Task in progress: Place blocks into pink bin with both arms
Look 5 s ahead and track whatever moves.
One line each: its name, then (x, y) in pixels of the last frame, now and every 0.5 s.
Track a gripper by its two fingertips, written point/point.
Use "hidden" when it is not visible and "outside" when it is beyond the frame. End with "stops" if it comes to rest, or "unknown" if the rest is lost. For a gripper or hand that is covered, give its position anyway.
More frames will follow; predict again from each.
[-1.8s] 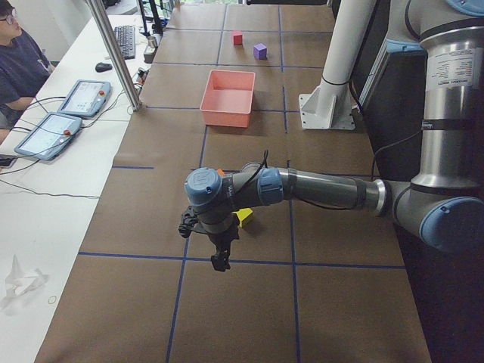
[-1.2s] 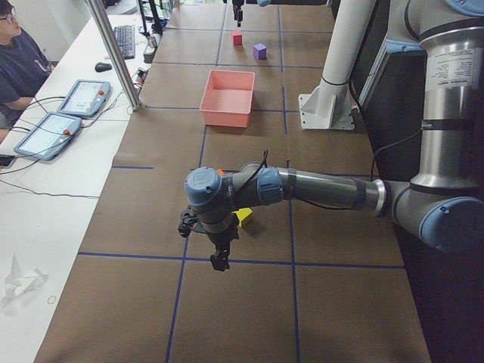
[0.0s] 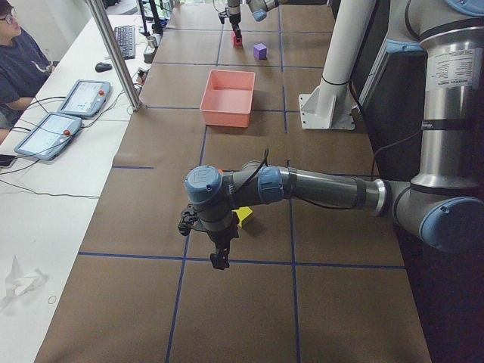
red block: (237, 38) (230, 42) (223, 47) (224, 63) (225, 78) (226, 94) stops
robot's left gripper: (227, 265)/(235, 238) (226, 265)/(235, 238) (226, 263)/(235, 236) (220, 254)/(231, 228) (192, 222)/(209, 202) (196, 195)/(215, 181) (204, 181)/(223, 171) (209, 181)/(227, 172) (215, 184)/(232, 173) (214, 181)/(230, 171) (213, 179)/(229, 169)
robot's right gripper: (240, 42)/(237, 35) (233, 40)/(231, 35) (225, 51)/(226, 45) (227, 74)/(230, 67) (223, 73)/(228, 64) (216, 52)/(218, 43) (220, 25)/(218, 17) (230, 15)/(227, 8) stops

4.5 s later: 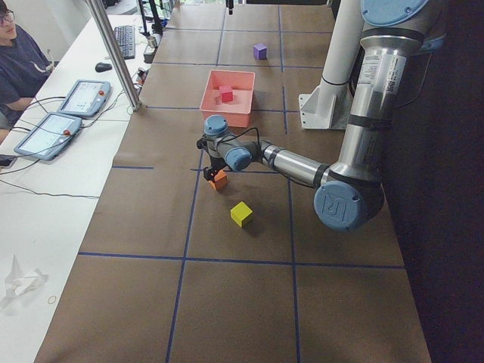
orange block: (218, 180) (218, 179) (218, 178) (218, 178) (219, 178) (219, 178) (212, 151) (217, 113) (226, 99) (237, 97) (245, 95)
robot's left gripper: (214, 181)/(230, 171) (213, 179)/(229, 169) (211, 180)/(227, 170) (210, 182)/(226, 171) (213, 185)/(229, 174) (212, 182)/(224, 173) (206, 157)/(216, 148) (212, 118)/(218, 109) (227, 96)/(230, 85) (230, 99)/(233, 87) (230, 102)/(233, 90)
robot's right gripper: (232, 15)/(229, 7) (232, 15)/(229, 8) (232, 15)/(229, 8) (232, 15)/(229, 8) (232, 15)/(229, 8) (232, 15)/(230, 8) (232, 15)/(230, 8) (234, 15)/(231, 8) (234, 17)/(232, 10) (246, 28)/(242, 22) (259, 43)/(254, 37)

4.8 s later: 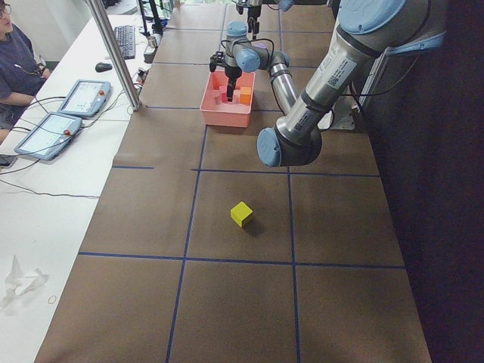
purple block: (259, 51) (259, 51) (259, 51) hidden hidden hidden hidden (231, 61) (228, 91) (228, 105) (231, 111)
robot's left gripper: (230, 102)/(233, 89) (230, 102)/(233, 90) (230, 102)/(233, 90) (230, 102)/(233, 90) (230, 103)/(234, 91) (224, 119)/(233, 108) (206, 149)/(220, 137) (199, 182)/(217, 169) (202, 189)/(220, 175) (210, 197)/(226, 181) (226, 205)/(241, 191)
robot's right gripper: (256, 40)/(251, 33) (263, 46)/(257, 39) (265, 49)/(258, 42) (266, 52)/(259, 46) (265, 53)/(260, 49) (256, 54)/(253, 49) (244, 55)/(243, 50) (236, 67)/(238, 61) (230, 89)/(234, 82) (228, 87)/(233, 77) (228, 61)/(229, 53)

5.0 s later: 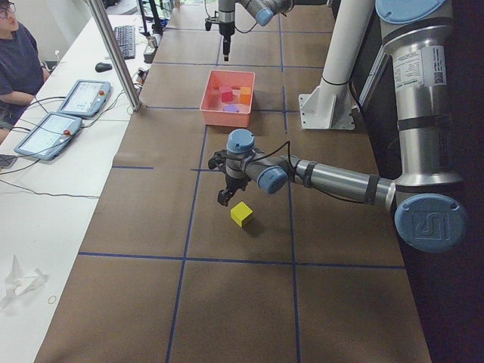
yellow block: (241, 214) (242, 214) (242, 215) (242, 215) (243, 215) (240, 204) (235, 188) (226, 139) (220, 106) (221, 102) (222, 101)
robot's left gripper: (226, 205)/(241, 191) (230, 210)/(245, 197) (233, 215)/(248, 202) (235, 218)/(250, 205) (237, 221)/(252, 208) (243, 214)/(252, 204) (231, 193)/(239, 184) (217, 145)/(224, 136) (221, 103)/(225, 95) (227, 87)/(230, 79) (227, 92)/(232, 80)
robot's right gripper: (228, 61)/(229, 53) (228, 48)/(227, 41) (228, 47)/(228, 40) (228, 48)/(228, 40) (229, 48)/(229, 40) (229, 48)/(229, 40) (229, 48)/(228, 40) (228, 38)/(226, 31) (231, 17)/(227, 11) (239, 6)/outside (243, 3)/outside

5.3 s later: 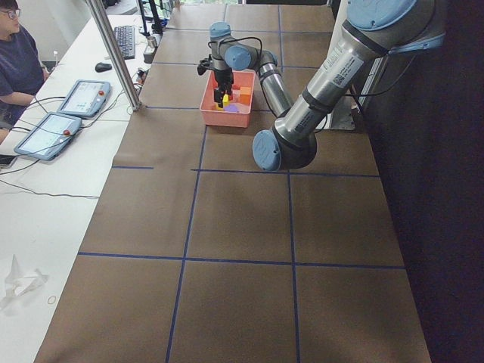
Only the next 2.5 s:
robot's left gripper: (220, 109)/(228, 97) (198, 146)/(210, 133) (189, 206)/(203, 187) (218, 253)/(228, 228) (231, 267)/(239, 240) (230, 266)/(238, 239)

